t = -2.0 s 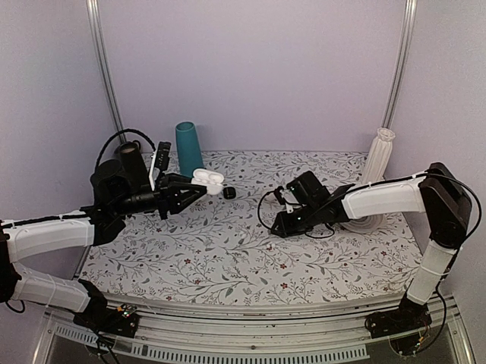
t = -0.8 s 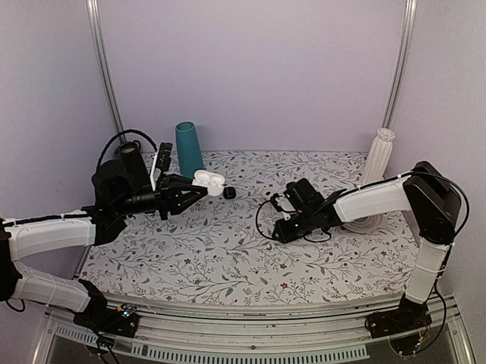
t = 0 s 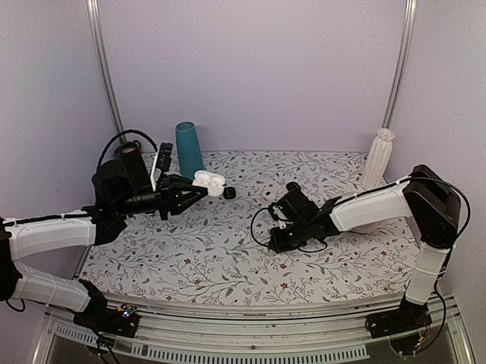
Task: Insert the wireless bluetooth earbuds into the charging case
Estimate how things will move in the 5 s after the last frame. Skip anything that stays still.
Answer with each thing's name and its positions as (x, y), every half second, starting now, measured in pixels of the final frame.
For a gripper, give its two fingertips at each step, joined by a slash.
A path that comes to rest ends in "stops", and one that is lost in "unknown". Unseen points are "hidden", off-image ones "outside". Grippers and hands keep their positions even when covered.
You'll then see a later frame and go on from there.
white charging case: (209, 183) (209, 183) (209, 183) (210, 184) (210, 184) (210, 184) (210, 184) (210, 184) (210, 184) (211, 185) (217, 189)
robot's right gripper: (269, 247)/(272, 247) (264, 256)/(268, 255) (265, 256)/(268, 255) (262, 248)/(266, 248) (268, 246)/(273, 245) (269, 249)/(274, 249) (266, 250)/(271, 250) (265, 251)/(270, 251) (265, 252)/(267, 252) (265, 250)/(266, 250) (268, 224)/(269, 224)

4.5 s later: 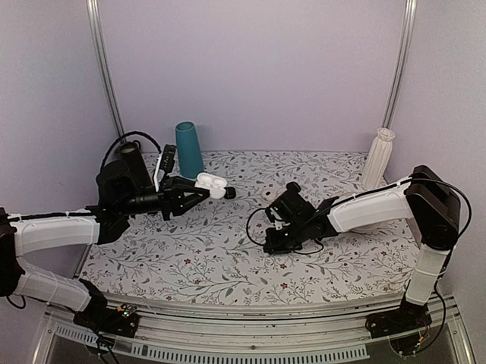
white charging case: (211, 185) (217, 189) (222, 193) (228, 197) (231, 203) (231, 207) (232, 209) (234, 210) (235, 210) (235, 206) (235, 203)
white earbud: hidden hidden hidden (252, 192) (229, 192) (224, 196) (225, 197) (226, 199) stops
robot's left gripper: (208, 188)/(208, 192) (212, 193)/(212, 198) (219, 192)/(219, 199) (224, 197)/(223, 205) (228, 205)/(225, 213) (230, 208)/(226, 215) (231, 210)/(228, 216) (232, 211)/(229, 218) (232, 212)/(229, 219) (233, 207)/(230, 214) (232, 205)/(230, 212)
robot's right gripper: (265, 250)/(266, 250) (268, 224)/(269, 224) (273, 188)/(274, 187) (256, 189)/(257, 188) (231, 191)/(231, 190) (227, 203)/(227, 202) (226, 204)/(226, 203) (224, 207)/(225, 206) (222, 207)/(224, 204) (227, 193)/(232, 187) (236, 184)/(239, 182)

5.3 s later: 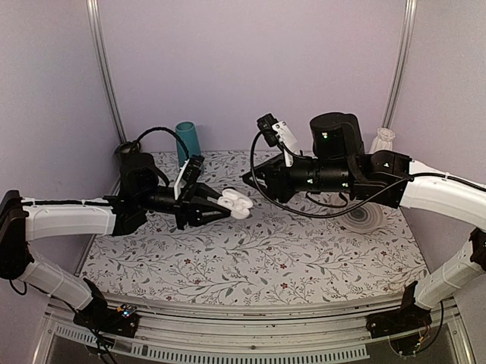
white charging case: (235, 203) (235, 203) (235, 203) (234, 203) (231, 200) (228, 198) (224, 194) (211, 184) (212, 193) (215, 196) (218, 198)
white earbud: (229, 200) (229, 200) (229, 200) (228, 200) (225, 198) (222, 196) (217, 192) (204, 183) (205, 191) (209, 194) (212, 196)
robot's left gripper: (231, 206)/(229, 212) (231, 205)/(229, 212) (231, 205)/(229, 211) (231, 205)/(229, 211) (230, 204)/(228, 211) (226, 200)/(224, 208) (222, 196)/(222, 202) (208, 184)/(209, 190) (210, 194)/(209, 200) (213, 200)/(211, 206) (216, 200)/(215, 206)
robot's right gripper: (242, 179)/(251, 173) (228, 196)/(244, 183) (227, 199)/(243, 186) (227, 199)/(243, 186) (226, 199)/(242, 185) (220, 201)/(236, 189) (224, 202)/(240, 187) (240, 186)/(257, 178) (215, 196)/(232, 184) (219, 191)/(237, 180) (215, 191)/(233, 181)

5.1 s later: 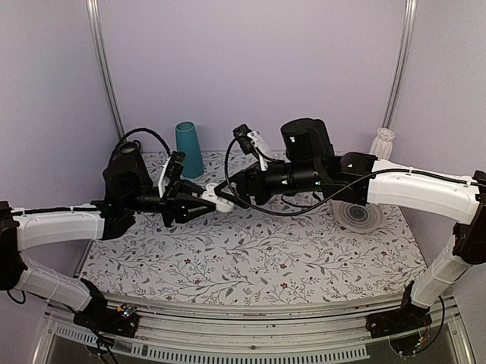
white charging case: (218, 198) (219, 198) (220, 198) (221, 199) (221, 201) (221, 203) (222, 203) (223, 201) (213, 187) (197, 171) (189, 171)
white earbud: (212, 196) (213, 196) (213, 197) (214, 198) (214, 199) (214, 201) (215, 202) (217, 200) (207, 186) (191, 171) (183, 171)
robot's left gripper: (217, 200)/(215, 206) (218, 200)/(217, 207) (219, 201)/(217, 207) (219, 202)/(217, 208) (219, 202)/(217, 209) (219, 204)/(218, 211) (220, 205)/(218, 211) (221, 203)/(219, 210) (215, 192)/(215, 198) (193, 174)/(195, 179) (186, 175)/(188, 180)
robot's right gripper: (215, 191)/(233, 181) (211, 198)/(229, 187) (212, 194)/(230, 185) (213, 189)/(231, 182) (215, 191)/(232, 184) (212, 196)/(231, 186) (212, 195)/(231, 185) (214, 183)/(232, 174) (249, 171)/(267, 167) (245, 214)/(257, 212) (229, 225)/(238, 223)

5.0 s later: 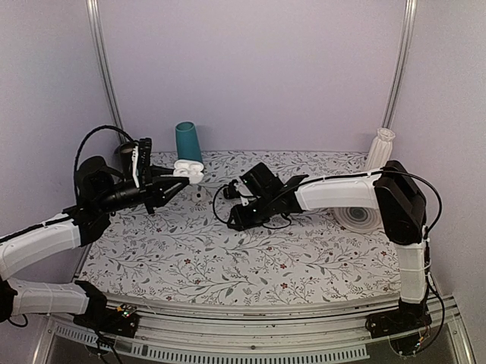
robot's right gripper: (229, 225)/(238, 223) (231, 232)/(240, 231) (233, 233)/(243, 231) (234, 234)/(245, 232) (232, 243)/(243, 241) (230, 240)/(240, 238) (234, 225)/(244, 224) (241, 230)/(249, 229) (239, 238)/(248, 235) (237, 241)/(246, 239) (232, 247)/(240, 245)

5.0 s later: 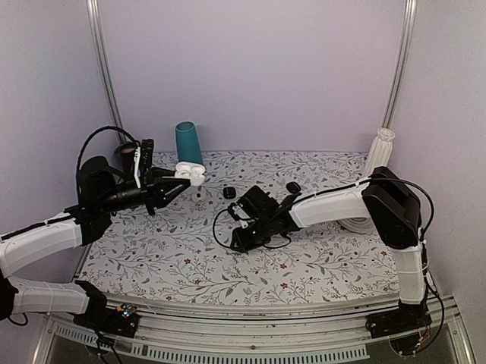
white charging case: (190, 174) (190, 174) (190, 174) (191, 175) (196, 178) (207, 185) (219, 192) (224, 196) stops
white earbud: (184, 174) (184, 174) (184, 174) (185, 175) (189, 178) (201, 184) (213, 190) (217, 194) stops
robot's left gripper: (187, 177)/(189, 182) (187, 177)/(189, 182) (187, 177)/(189, 182) (188, 178)/(190, 182) (192, 182)/(193, 187) (205, 188)/(205, 193) (220, 197)/(218, 203) (223, 200)/(221, 206) (224, 202)/(221, 208) (222, 200)/(220, 206) (221, 199)/(218, 205)
robot's right gripper: (232, 247)/(240, 245) (233, 247)/(240, 245) (236, 245)/(241, 244) (235, 243)/(238, 242) (242, 237)/(243, 237) (254, 206)/(255, 206) (245, 194)/(245, 193) (236, 202)/(237, 201) (234, 203)/(235, 202) (236, 203)/(236, 202) (231, 204)/(232, 203)

